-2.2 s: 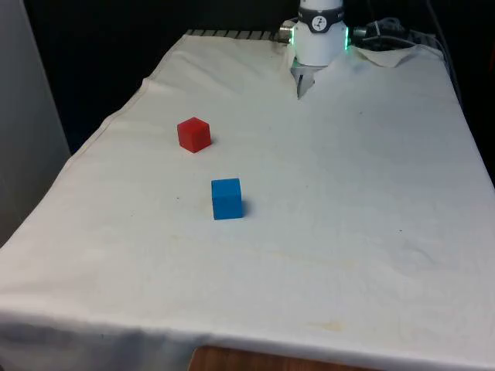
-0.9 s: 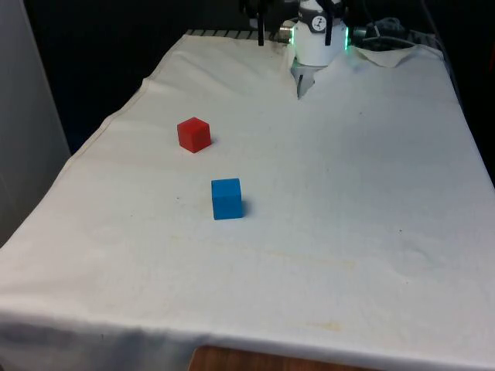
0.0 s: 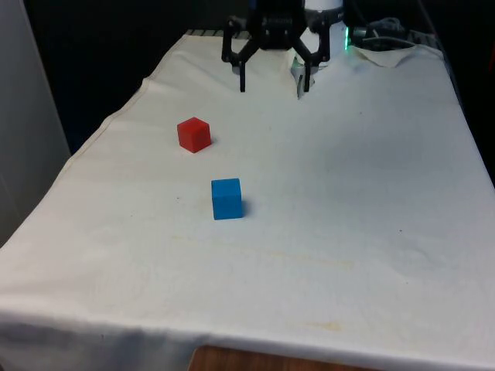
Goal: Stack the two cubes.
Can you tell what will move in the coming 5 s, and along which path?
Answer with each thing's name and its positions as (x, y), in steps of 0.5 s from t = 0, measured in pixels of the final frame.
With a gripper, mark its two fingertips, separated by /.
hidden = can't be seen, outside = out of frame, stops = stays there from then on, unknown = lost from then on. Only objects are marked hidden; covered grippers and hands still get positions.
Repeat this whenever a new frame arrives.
blue cube: (227, 199) (227, 199) (227, 199) (227, 199) (227, 199) (227, 199) (227, 199) (223, 198) (216, 198) (214, 184) (212, 166)
black two-finger gripper: (243, 91)/(306, 91) (231, 112)/(293, 112) (220, 133)/(280, 132) (210, 151)/(270, 150) (202, 170)/(261, 167) (200, 184)/(256, 181) (195, 195)/(249, 192) (194, 201)/(241, 197) (199, 202)/(233, 200) (197, 188)/(232, 186) (195, 170)/(230, 168)

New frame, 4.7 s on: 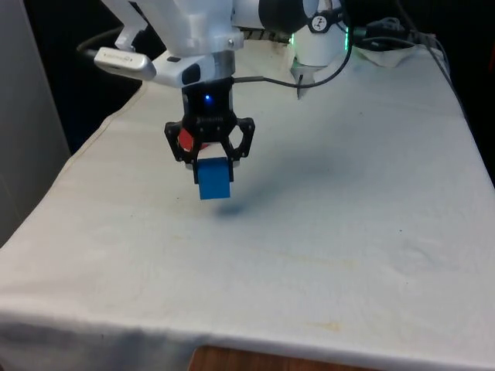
blue cube: (213, 179) (211, 157) (209, 137) (206, 119) (201, 103) (196, 90) (190, 80) (189, 73) (192, 74) (194, 80) (196, 90)
black two-finger gripper: (196, 183)/(231, 181) (193, 162)/(230, 160) (191, 142)/(228, 139) (189, 123)/(226, 121) (185, 108)/(220, 105) (179, 95)/(214, 92) (174, 85)/(208, 82) (173, 78)/(206, 74) (177, 80)/(209, 75) (180, 86)/(210, 81) (183, 94)/(212, 90)

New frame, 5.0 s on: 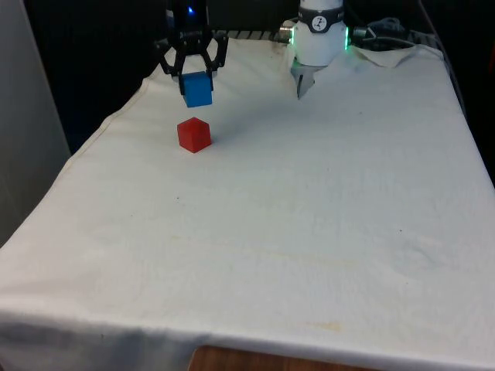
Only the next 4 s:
blue cube: (196, 90) (196, 98) (194, 104) (190, 109) (189, 112) stops
black two-finger gripper: (183, 94)/(212, 90) (182, 102)/(212, 99) (181, 109)/(209, 105) (177, 113)/(205, 110) (176, 116)/(205, 112) (169, 114)/(211, 108) (165, 100)/(211, 94) (162, 81)/(210, 74) (159, 65)/(210, 57)

